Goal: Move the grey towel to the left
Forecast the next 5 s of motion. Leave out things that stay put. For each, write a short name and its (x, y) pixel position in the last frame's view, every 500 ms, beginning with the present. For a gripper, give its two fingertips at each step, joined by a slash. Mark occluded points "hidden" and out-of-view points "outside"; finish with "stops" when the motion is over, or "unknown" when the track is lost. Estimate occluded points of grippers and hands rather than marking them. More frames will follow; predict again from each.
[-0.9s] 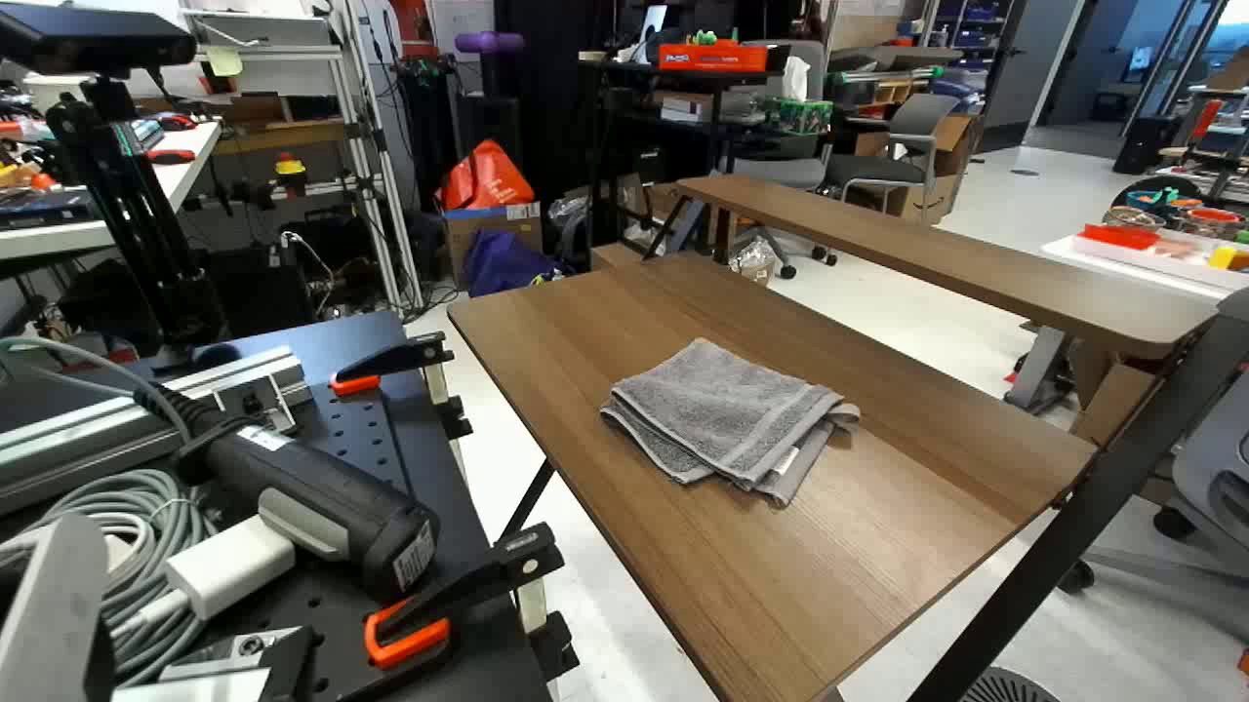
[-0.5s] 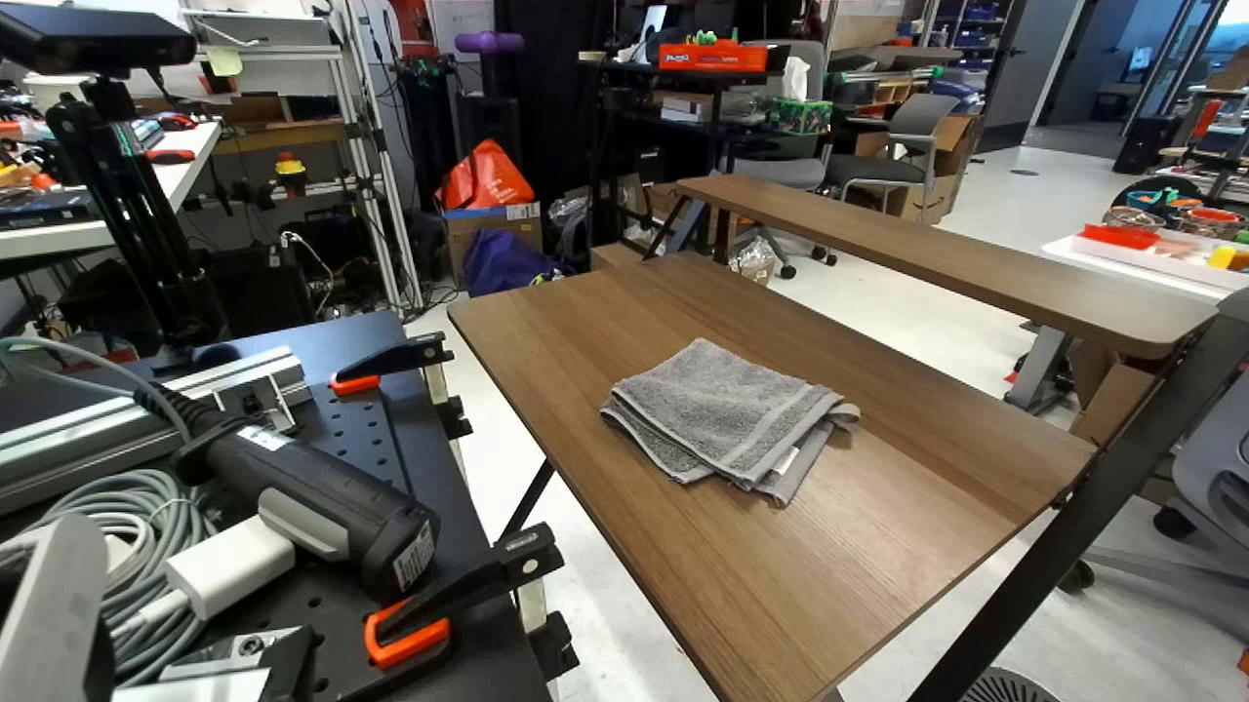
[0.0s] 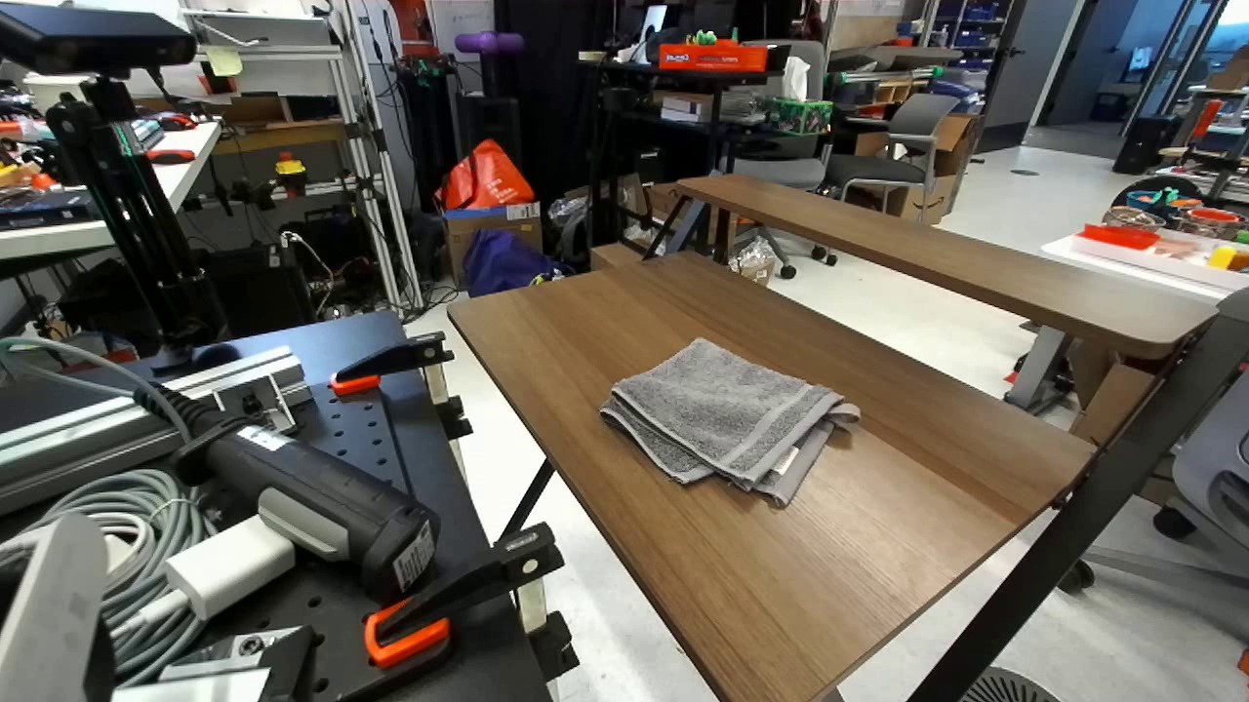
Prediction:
grey towel: (728, 415) (728, 415) (728, 415) (728, 415) (728, 415) (728, 415) (728, 415) (728, 416) (725, 410) (705, 377) (681, 349)
black robot gripper: outside outside outside outside outside (693, 277)/(662, 222) (745, 388)/(718, 324) (755, 430)/(734, 366) (749, 438)/(731, 378) (729, 403)/(710, 352) (706, 371)/(687, 328)

